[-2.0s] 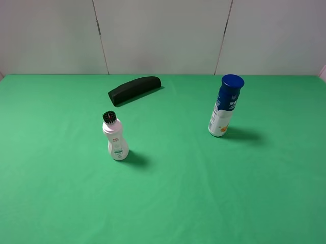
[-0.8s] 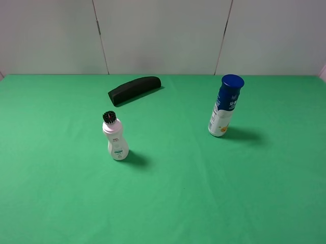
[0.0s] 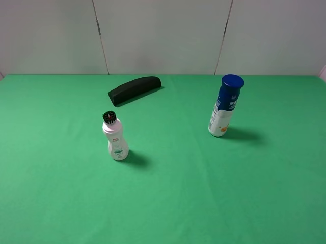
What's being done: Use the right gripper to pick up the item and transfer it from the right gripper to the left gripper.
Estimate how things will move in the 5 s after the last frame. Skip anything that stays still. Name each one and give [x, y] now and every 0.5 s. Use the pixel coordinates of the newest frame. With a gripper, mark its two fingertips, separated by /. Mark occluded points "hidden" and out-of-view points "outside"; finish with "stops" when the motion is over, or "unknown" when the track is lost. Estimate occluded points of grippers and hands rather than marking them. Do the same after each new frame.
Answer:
blue and white drink bottle: [225, 106] [225, 106] [225, 106] [225, 106] [225, 106] [225, 106] [225, 106] [227, 106] [227, 105] [234, 87] [229, 72]
right gripper: outside outside outside [239, 77]/[285, 75] [217, 82]/[258, 81] [210, 92]/[248, 91] [209, 102]/[247, 101] [215, 104]/[241, 103] [217, 104]/[239, 103] [223, 85]/[246, 85] [220, 65]/[241, 71]

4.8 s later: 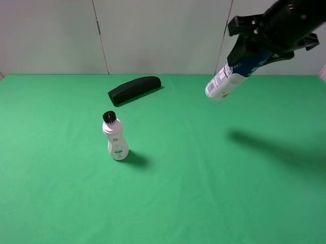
blue and white drink bottle: [240, 70] [216, 73] [203, 63] [203, 62] [204, 61] [204, 63] [204, 64] [205, 65] stops
right gripper: [229, 65]/[253, 69] [211, 65]/[227, 74] [200, 53]/[213, 66] [200, 52]/[214, 65] [200, 52]/[214, 65] [200, 53]/[214, 66] [201, 54]/[215, 67] [201, 56]/[215, 68] [201, 57]/[215, 69] stops
left gripper: outside outside outside outside outside outside [67, 104]/[36, 64] [110, 98]/[89, 51] [153, 91]/[143, 38] [186, 87]/[183, 30] [193, 87]/[186, 36]

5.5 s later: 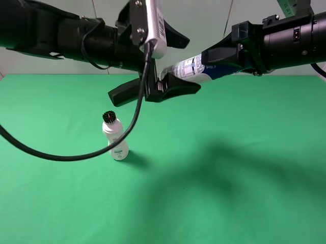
right gripper: [202, 58]/[215, 70] [202, 59]/[215, 70] [202, 61]/[216, 72] [202, 61]/[216, 72] [199, 44]/[222, 65] [216, 18]/[248, 40] [260, 36]/[284, 53] [309, 65]/[319, 79] outside outside outside
left gripper: [200, 87]/[189, 42] [211, 93]/[201, 51] [214, 88]/[204, 60] [214, 90]/[204, 62] [212, 90]/[202, 62] [211, 90]/[201, 62] [212, 90]/[202, 62] [213, 91]/[203, 62] [215, 91]/[203, 61] stops

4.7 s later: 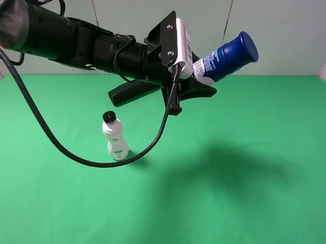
blue and white drink bottle: [209, 68] [210, 68] [210, 68] [210, 68] [210, 68] [198, 68] [163, 65] [127, 62] [104, 80] [84, 99] [63, 116]
left gripper: [216, 91]/[204, 61] [217, 91]/[205, 61] [218, 91]/[205, 61] [218, 91]/[205, 61] [218, 92]/[205, 61] [208, 91]/[193, 62] [175, 82]/[157, 63] [142, 74]/[121, 64] [120, 88]/[100, 81] [100, 105]/[80, 100] [79, 122]/[58, 118]

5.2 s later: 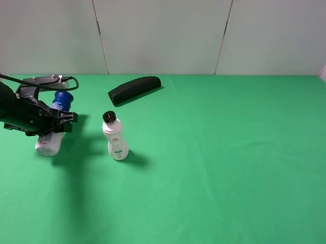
blue and white drink bottle: [55, 124] [56, 129] [58, 133] stops
left gripper: [71, 129]/[50, 126] [73, 132]/[49, 129] [77, 122]/[41, 119] [67, 84]/[37, 81] outside outside outside outside outside outside outside

